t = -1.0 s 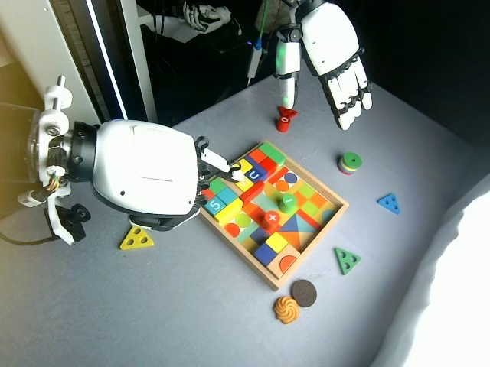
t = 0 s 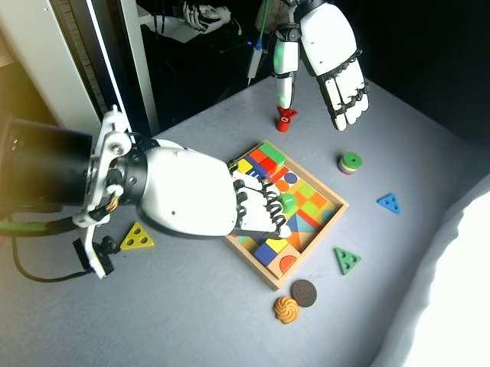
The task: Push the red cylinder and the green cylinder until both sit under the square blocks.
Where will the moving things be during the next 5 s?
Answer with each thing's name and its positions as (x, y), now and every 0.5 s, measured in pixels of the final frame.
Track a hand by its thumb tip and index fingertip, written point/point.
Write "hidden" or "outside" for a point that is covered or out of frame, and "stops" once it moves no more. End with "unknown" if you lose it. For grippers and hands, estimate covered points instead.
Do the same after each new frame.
red cylinder with plus sign: hidden (271, 220) (271, 220) hidden hidden hidden (271, 220) hidden hidden (232, 226) hidden
left robot hand: (255, 180)/(276, 191) (272, 193)/(254, 210) (276, 202)/(264, 213) (280, 204)/(277, 213) (278, 205)/(282, 212) (272, 206)/(279, 214) (268, 208)/(273, 216) (260, 211)/(261, 220) (245, 212)/(247, 221) (230, 214)/(233, 223) (253, 207)/(251, 214)

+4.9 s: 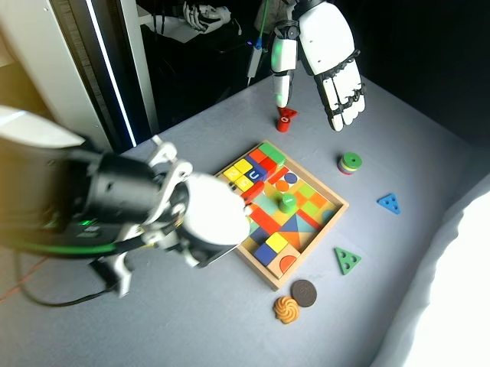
green cylinder with minus sign: (287, 203) hidden hidden hidden hidden hidden hidden hidden hidden (243, 217) (243, 217)
left robot hand: (248, 209)/(246, 216) (273, 198)/(273, 207) (291, 191)/(292, 200) (294, 190)/(296, 199) (291, 190)/(292, 200) (282, 193)/(283, 203) (263, 198)/(264, 208) (249, 202)/(251, 213) (242, 205)/(245, 215) (238, 207)/(242, 217) (237, 207)/(240, 217)

